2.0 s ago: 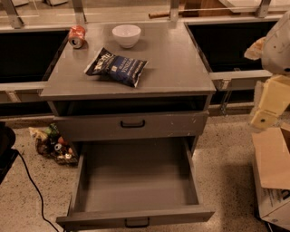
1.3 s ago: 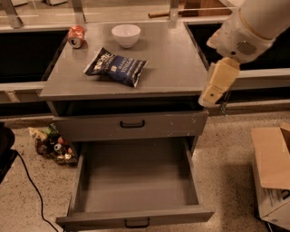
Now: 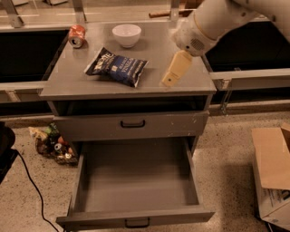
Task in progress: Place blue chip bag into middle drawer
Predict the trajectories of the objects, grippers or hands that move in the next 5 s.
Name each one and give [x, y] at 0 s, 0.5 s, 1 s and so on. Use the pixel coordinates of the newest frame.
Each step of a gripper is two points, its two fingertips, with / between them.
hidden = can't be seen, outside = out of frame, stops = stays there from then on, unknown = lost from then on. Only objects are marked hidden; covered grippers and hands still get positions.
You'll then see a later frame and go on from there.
blue chip bag: [116, 68] [116, 68] [116, 68] [116, 68] [116, 68] [116, 68] [116, 68] [119, 62] [122, 50] [125, 46] [124, 48]
robot gripper: [164, 86]/[171, 37] [141, 81]/[152, 41] [126, 80]/[139, 45] [118, 80]/[132, 49] [114, 82]/[128, 51] [112, 84]/[123, 54] [114, 81]/[123, 60] [118, 75]/[124, 59] [124, 63]/[130, 46] [127, 59]/[134, 42] [127, 61]/[135, 43]

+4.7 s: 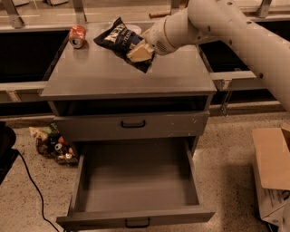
blue chip bag: [126, 45] [123, 49] [121, 59] [130, 87] [137, 106] [143, 121] [148, 136] [154, 152] [155, 160] [157, 165] [161, 171]
robot gripper: [128, 58]/[135, 41] [127, 62]/[134, 44] [126, 73]/[133, 51] [136, 101]/[143, 79] [141, 119]/[149, 99] [146, 133]/[153, 114] [150, 146]/[157, 130] [155, 161]/[163, 146] [156, 169]/[164, 154] [158, 174]/[165, 160] [161, 178]/[168, 165]

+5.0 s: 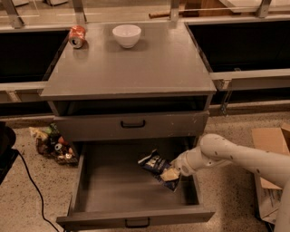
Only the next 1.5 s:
blue chip bag: [161, 171] [162, 174] [162, 178] [163, 180]

